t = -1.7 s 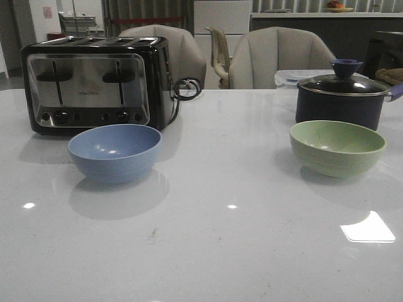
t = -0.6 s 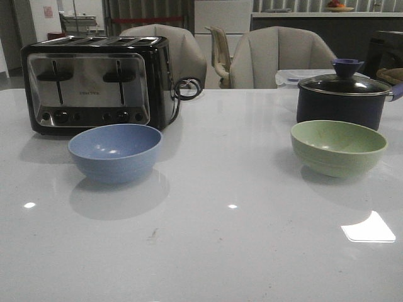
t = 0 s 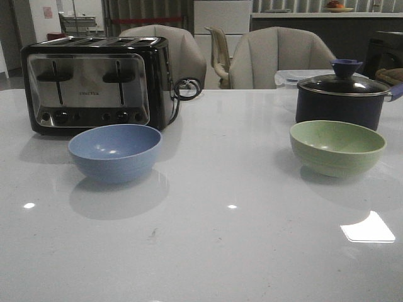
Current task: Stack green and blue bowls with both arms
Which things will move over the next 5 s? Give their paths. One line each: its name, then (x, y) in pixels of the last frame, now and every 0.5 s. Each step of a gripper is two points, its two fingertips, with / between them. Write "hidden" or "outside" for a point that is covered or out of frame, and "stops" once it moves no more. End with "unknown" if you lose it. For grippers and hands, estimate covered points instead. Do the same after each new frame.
green bowl: (338, 148) (338, 148) (338, 148) (338, 148) (338, 148) (338, 148) (337, 128) (302, 130) (214, 170) (190, 201) (190, 201)
robot's right gripper: outside outside outside outside (363, 136)/outside (357, 156)/(397, 156) (368, 149)/(381, 150) (337, 89)/(350, 89) (239, 163)/(251, 162) (216, 188)/(237, 184) (232, 101)/(263, 99)

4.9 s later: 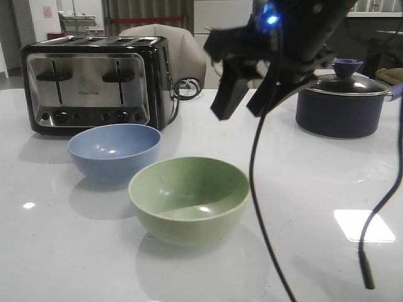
blue bowl: (115, 153) (115, 153) (115, 153) (115, 153) (115, 153) (108, 136) (101, 119) (140, 80) (189, 147) (189, 182) (188, 182)
robot's left gripper: outside outside outside (2, 98)/(48, 104) (69, 152)/(105, 154) (81, 157)/(94, 158) (68, 117)/(76, 118) (118, 72)/(125, 72) (160, 145)/(168, 146) (154, 163)/(177, 170) (151, 84)/(180, 87)
robot's right gripper: (221, 116)/(251, 115) (366, 102)/(397, 94) outside stops

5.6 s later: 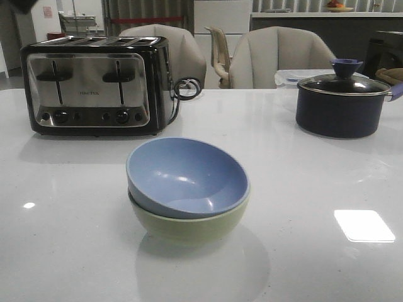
robot's left gripper: outside/(10, 14) outside outside outside outside outside outside outside outside stops

